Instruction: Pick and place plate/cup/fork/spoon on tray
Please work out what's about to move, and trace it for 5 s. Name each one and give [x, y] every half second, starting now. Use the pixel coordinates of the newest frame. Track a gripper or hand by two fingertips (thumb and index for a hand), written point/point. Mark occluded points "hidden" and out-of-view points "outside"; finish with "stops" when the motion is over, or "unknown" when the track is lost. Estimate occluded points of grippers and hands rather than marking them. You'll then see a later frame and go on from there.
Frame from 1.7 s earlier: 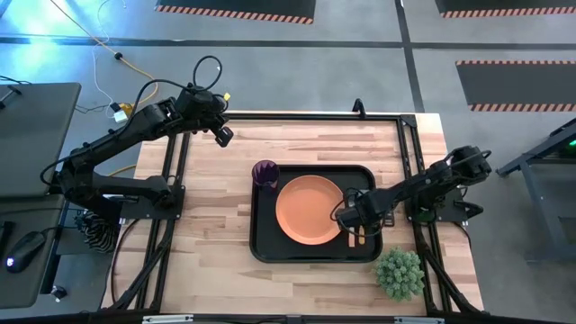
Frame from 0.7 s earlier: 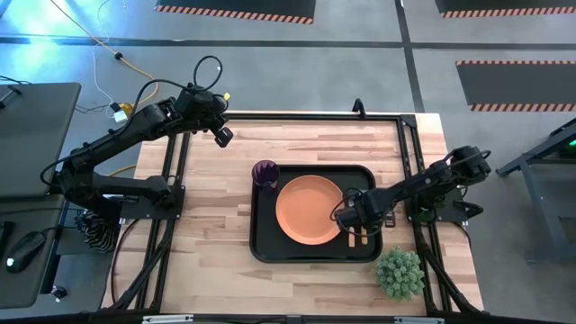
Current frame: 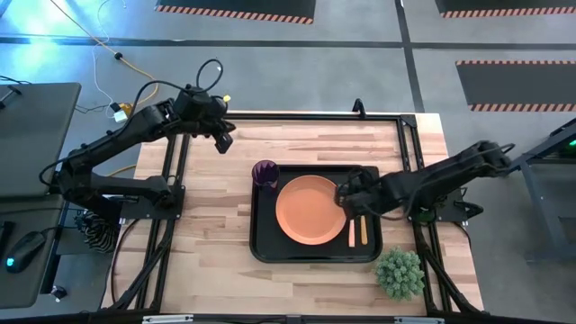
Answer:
robot's left gripper: [234, 126]/[235, 127] [230, 138]/[231, 139] [229, 133]/[229, 134] [229, 133]/[230, 134] [229, 133]/[230, 134] [229, 133]/[230, 134] [229, 133]/[230, 134] [229, 133]/[230, 134] [229, 139]/[229, 140] [226, 152]/[226, 154] [214, 159]/[214, 160]
robot's right gripper: [349, 193]/[353, 194] [351, 201]/[356, 201] [350, 225]/[354, 225] [349, 236]/[354, 236] [347, 238]/[355, 238] [348, 240]/[357, 240] [350, 240]/[358, 240] [348, 237]/[357, 236] [329, 188]/[337, 186] [315, 158]/[322, 153] [314, 140]/[320, 134]

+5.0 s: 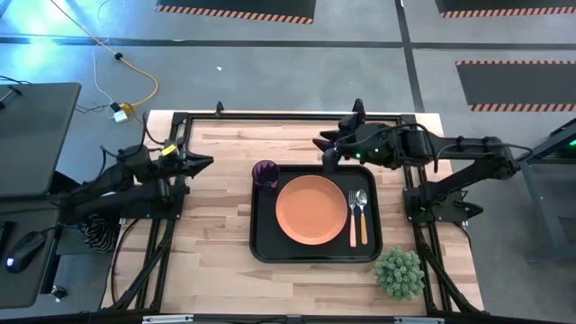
robot's left gripper: [214, 159]/[214, 160] [219, 161]/[220, 162] [225, 161]/[226, 162] stops
robot's right gripper: [314, 140]/[320, 134] [312, 133]/[318, 128] [325, 127]/[329, 121] [370, 123]/[374, 116] [373, 152]/[374, 144] [374, 172]/[373, 164] [365, 185]/[363, 177] stops

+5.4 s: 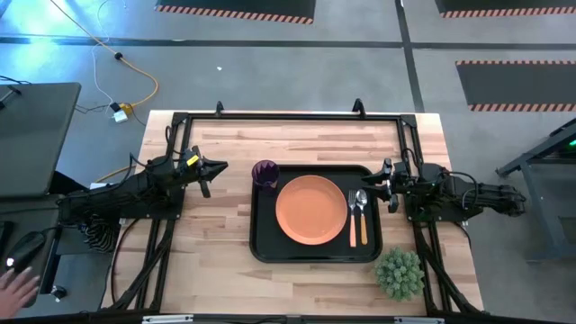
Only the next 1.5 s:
human hand: [0, 281]/[13, 269] [0, 263]/[8, 248] [0, 257]/[20, 242] [0, 257]/[20, 241]

